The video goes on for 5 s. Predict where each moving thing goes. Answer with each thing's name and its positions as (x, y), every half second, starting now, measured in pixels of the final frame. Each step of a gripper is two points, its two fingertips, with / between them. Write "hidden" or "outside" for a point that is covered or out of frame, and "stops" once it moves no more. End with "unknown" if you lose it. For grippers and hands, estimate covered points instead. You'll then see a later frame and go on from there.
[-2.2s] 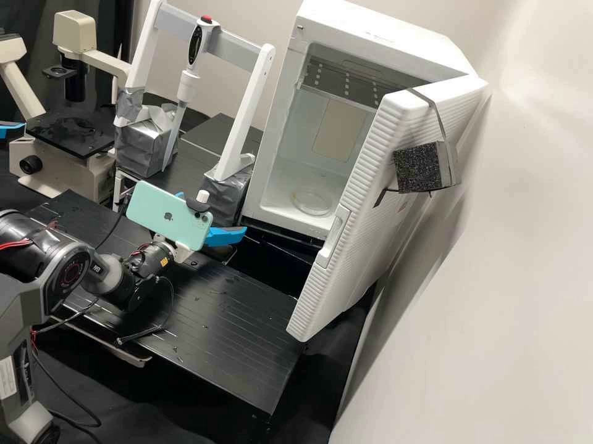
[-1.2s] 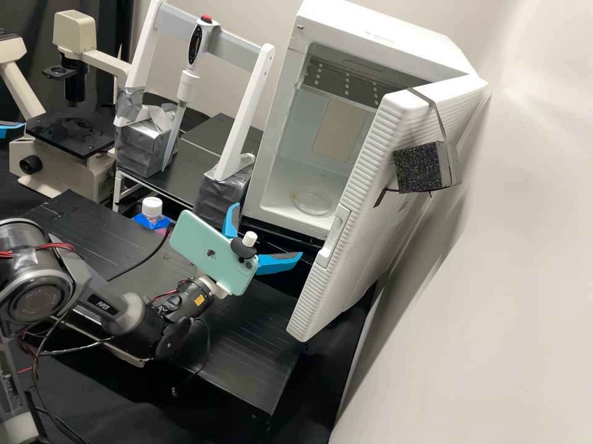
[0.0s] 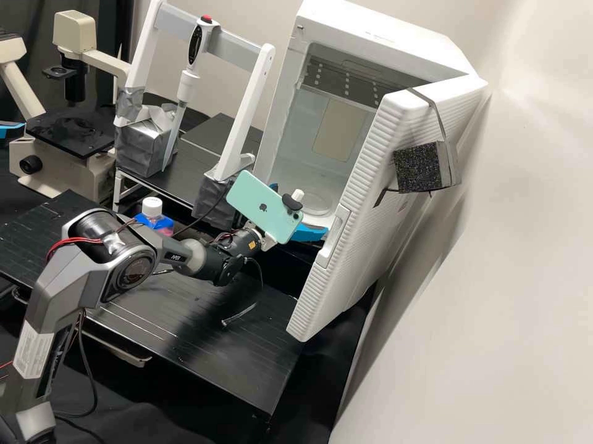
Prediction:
robot's right gripper: (327, 231)/(272, 186) (333, 232)/(279, 187) (339, 232)/(284, 189) (343, 208)/(282, 166) (336, 219)/(279, 179) (339, 220)/(282, 181) (328, 207)/(297, 185) (327, 205)/(295, 183) (326, 205)/(295, 183) (325, 206)/(294, 184) (344, 209)/(312, 183)

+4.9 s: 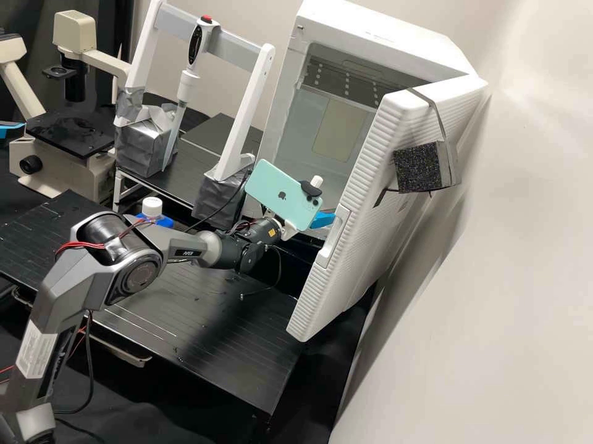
clear petri dish: (316, 200) (321, 197) (269, 203) (196, 191) (105, 152) (73, 118) hidden hidden hidden hidden hidden
robot's right gripper: (338, 210)/(307, 185) (348, 209)/(316, 182) (319, 234)/(284, 203) (224, 203)/(179, 183) (133, 152)/(78, 146) (103, 118)/(51, 117) (84, 105)/(35, 101) (87, 117)/(41, 113) (90, 118)/(45, 115) (93, 112)/(50, 111) (100, 114)/(58, 113)

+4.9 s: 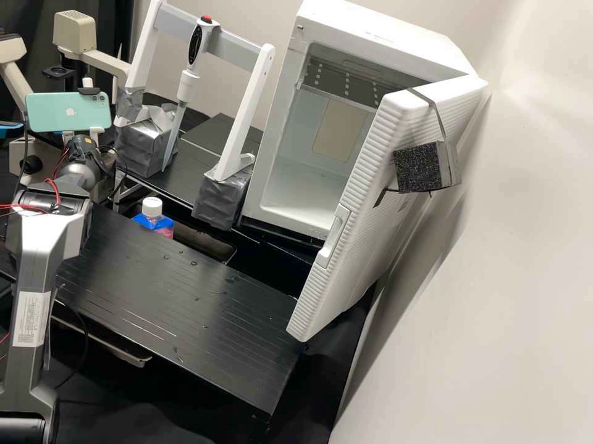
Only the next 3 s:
robot's right gripper: (99, 113)/(56, 111) (97, 113)/(55, 112) (99, 114)/(57, 113) (117, 119)/(41, 117) (108, 122)/(30, 120) (110, 123)/(24, 115) (162, 134)/(70, 120)

